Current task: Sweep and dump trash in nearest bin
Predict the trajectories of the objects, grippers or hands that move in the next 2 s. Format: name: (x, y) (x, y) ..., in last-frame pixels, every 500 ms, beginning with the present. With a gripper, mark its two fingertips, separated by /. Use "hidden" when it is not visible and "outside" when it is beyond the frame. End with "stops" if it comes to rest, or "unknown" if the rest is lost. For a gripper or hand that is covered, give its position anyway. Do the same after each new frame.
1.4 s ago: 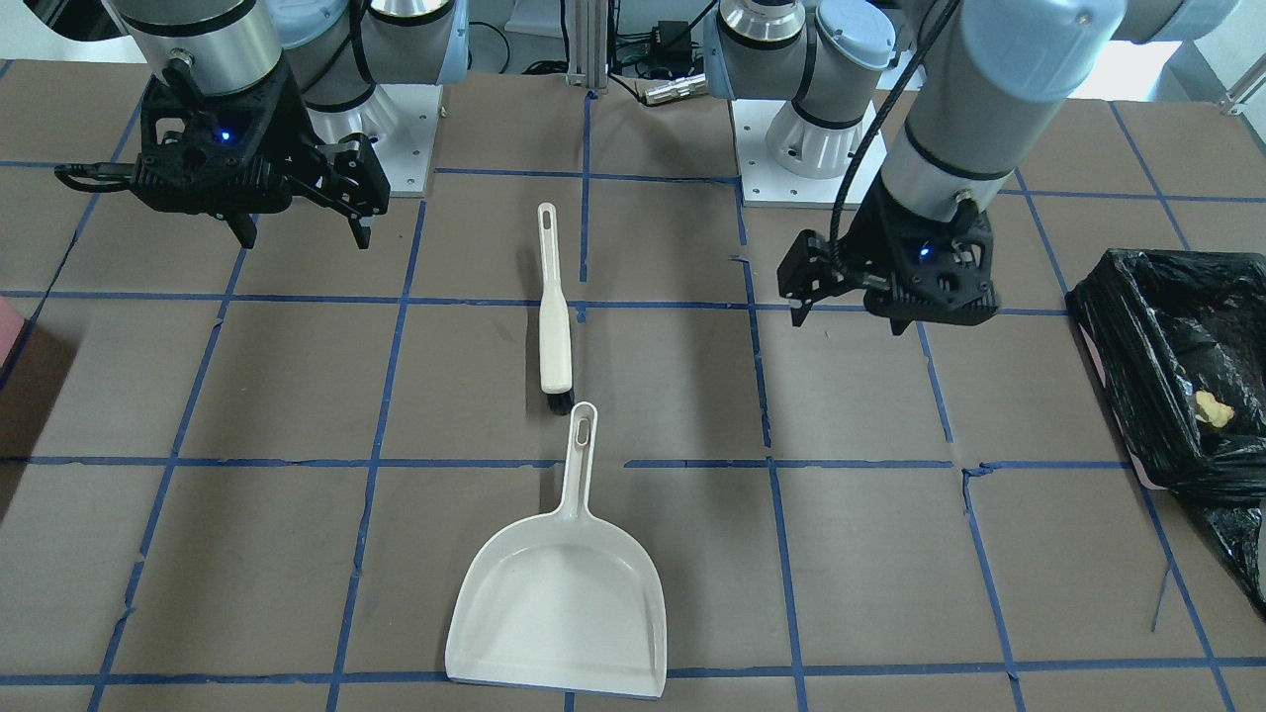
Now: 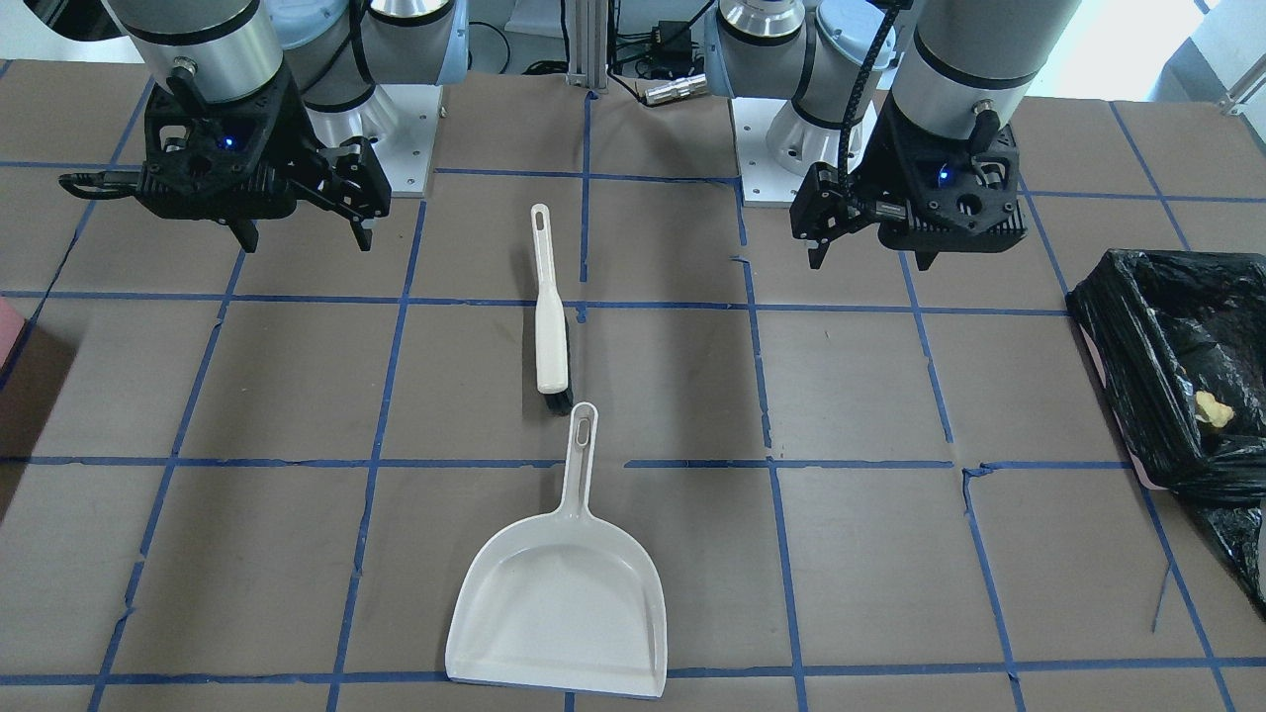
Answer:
white hand brush with dark bristles: (550, 320) (510, 332) (493, 337) stops
robot's left gripper: (914, 264)/(817, 263) (918, 253)/(822, 251) (921, 241)/(824, 240) stops

